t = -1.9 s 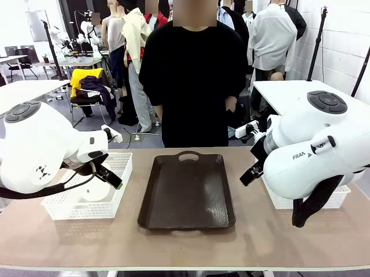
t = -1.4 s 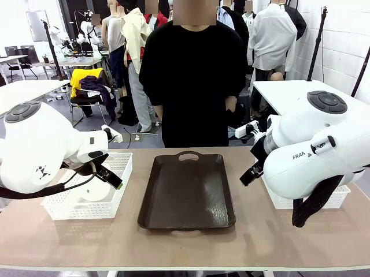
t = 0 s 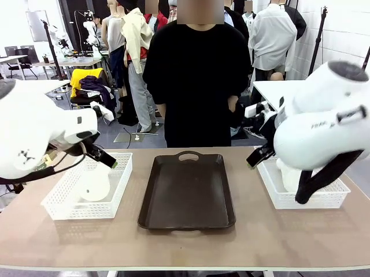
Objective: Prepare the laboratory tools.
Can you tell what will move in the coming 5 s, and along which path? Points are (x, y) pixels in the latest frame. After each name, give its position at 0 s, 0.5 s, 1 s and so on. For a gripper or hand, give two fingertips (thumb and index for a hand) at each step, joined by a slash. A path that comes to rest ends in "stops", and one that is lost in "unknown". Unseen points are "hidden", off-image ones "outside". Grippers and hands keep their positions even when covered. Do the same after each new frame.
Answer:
hand on the left: (166, 118)/(166, 126) (172, 117)/(172, 125) (173, 117)/(173, 125) (173, 123)/(173, 132) (174, 138)/(173, 146) (178, 147)/(176, 154) (182, 148)/(179, 155) (183, 148)/(181, 156) (184, 148)/(182, 156) (181, 148)/(178, 156) (177, 148)/(174, 155)
hand on the right: (229, 110)/(231, 118) (234, 109)/(232, 117) (235, 108)/(234, 117) (235, 113)/(234, 121) (239, 133)/(241, 141) (247, 144)/(250, 152) (256, 141)/(261, 151) (266, 132)/(276, 146) (271, 126)/(283, 143) (268, 123)/(280, 141) (265, 120)/(277, 139)
robot's left gripper: (115, 168)/(96, 156) (108, 146)/(92, 141) (82, 138)/(78, 144) (77, 128)/(83, 144) (82, 138)/(90, 158) (85, 134)/(92, 156) stops
robot's right gripper: (270, 157)/(249, 169) (291, 136)/(270, 139) (300, 135)/(286, 123) (288, 147)/(280, 129) (288, 151)/(280, 131) (288, 150)/(282, 128) (287, 149)/(282, 127) (283, 151)/(283, 126) (283, 151)/(283, 126) (283, 151)/(283, 126) (285, 149)/(284, 124)

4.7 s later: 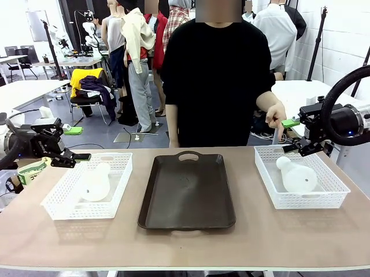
hand on the right: (267, 122)/(279, 141) (263, 119)/(275, 137) (261, 119)/(271, 130) (259, 119)/(267, 123) (259, 118)/(268, 134) (259, 119)/(270, 137) (257, 122)/(257, 132) (251, 132)/(251, 141) (245, 142)/(247, 150) stops
robot's right gripper: (283, 151)/(283, 126) (292, 140)/(288, 119) (295, 120)/(276, 115) (297, 138)/(273, 141) (300, 148)/(276, 150) (302, 158)/(279, 159) (300, 162)/(277, 163) (299, 164)/(275, 165) (296, 165)/(275, 167) (294, 168)/(281, 168) (295, 168)/(282, 168)

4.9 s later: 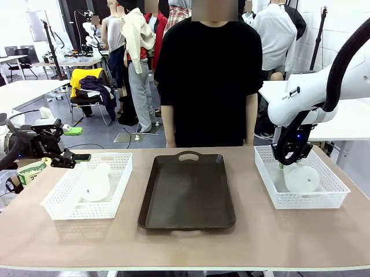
translucent white conical flask: (299, 175) (299, 175) (299, 175) (299, 175) (302, 170) (307, 160) (309, 157) stops
hand on the left: (176, 149)/(173, 156) (176, 149)/(173, 156) (176, 149)/(173, 156) (176, 149)/(173, 156) (176, 149)/(173, 156) (176, 149)/(173, 156) (178, 148)/(175, 155) (183, 146)/(179, 154) (185, 135)/(177, 141) (188, 136)/(179, 147) (192, 136)/(183, 148)
hand on the right: (244, 144)/(247, 152) (244, 144)/(246, 152) (243, 144)/(246, 152) (242, 144)/(245, 152) (243, 144)/(245, 152) (243, 144)/(246, 152) (245, 144)/(248, 152) (248, 145)/(251, 153) (251, 145)/(253, 153) stops
robot's right gripper: (295, 168)/(282, 168) (295, 168)/(282, 168) (295, 168)/(282, 168) (295, 168)/(282, 168) (295, 161)/(282, 162) (299, 148)/(286, 148) (303, 146)/(289, 146) stops

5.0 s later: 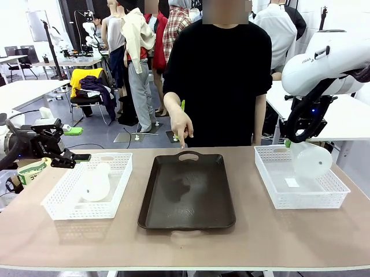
translucent white conical flask: (310, 158) (310, 158) (277, 167) (245, 176) (223, 180) (210, 178) (206, 173) stops
hand on the left: (192, 136)/(183, 148) (190, 135)/(180, 147) (188, 136)/(178, 147) (186, 137)/(176, 147) (170, 119)/(159, 112) (159, 98)/(146, 77) (159, 90)/(144, 67) (156, 98)/(142, 72) (154, 105)/(140, 79) (155, 108)/(133, 94) (155, 110)/(130, 106)
robot's right gripper: (302, 147)/(289, 147) (302, 146)/(288, 146) (275, 138)/(262, 138) (234, 155)/(221, 157) (210, 173)/(198, 177) (197, 166)/(185, 170) (195, 162)/(184, 165) stops

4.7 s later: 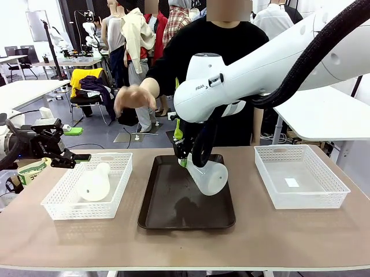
translucent white conical flask: (206, 174) (206, 174) (206, 174) (206, 174) (206, 174) (202, 166) (194, 155) (183, 147) (186, 147) (186, 147) (182, 150)
hand on the left: (155, 109)/(131, 100) (154, 111)/(130, 109) (154, 113)/(129, 119) (151, 117)/(125, 122) (143, 111)/(129, 129) (156, 117)/(151, 134) (173, 132)/(170, 139) (173, 143)/(170, 151) (172, 145)/(169, 153) (170, 145)/(167, 153) (166, 147)/(164, 154)
hand on the right: (251, 144)/(253, 152) (251, 144)/(254, 152) (251, 144)/(254, 152) (251, 144)/(254, 152) (251, 144)/(253, 152) (249, 144)/(251, 152) (246, 144)/(249, 152) (245, 144)/(247, 152) (243, 143)/(245, 151) (240, 143)/(242, 151) (237, 144)/(239, 152)
robot's right gripper: (195, 162)/(183, 166) (195, 162)/(183, 166) (195, 162)/(183, 166) (195, 162)/(183, 166) (195, 162)/(183, 166) (191, 158)/(180, 160) (182, 137)/(173, 138) (165, 127)/(161, 130) (171, 128)/(173, 133) (171, 128)/(173, 132) (169, 132)/(172, 138)

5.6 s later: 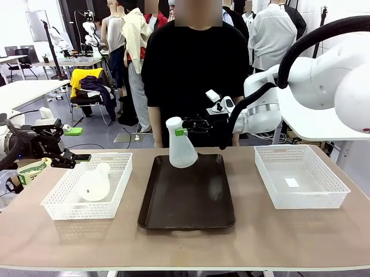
translucent white conical flask: (182, 144) (184, 149) (187, 154) (188, 156) stops
hand on the right: (232, 146)/(235, 154) (232, 147)/(234, 154) (231, 147)/(234, 155) (231, 147)/(234, 155) (232, 147)/(234, 155) (233, 147)/(235, 155) (233, 147)/(236, 154) (234, 147)/(236, 154) (236, 146)/(239, 153) (239, 144)/(242, 152) (241, 144)/(244, 152)
robot's right gripper: (173, 127)/(175, 133) (178, 131)/(180, 137) (181, 137)/(183, 143) (182, 138)/(183, 144) (186, 136)/(189, 146) (188, 136)/(190, 144) (188, 136)/(191, 145) (188, 136)/(191, 145) (191, 137)/(193, 146) (203, 130)/(204, 139) (224, 128)/(222, 137)

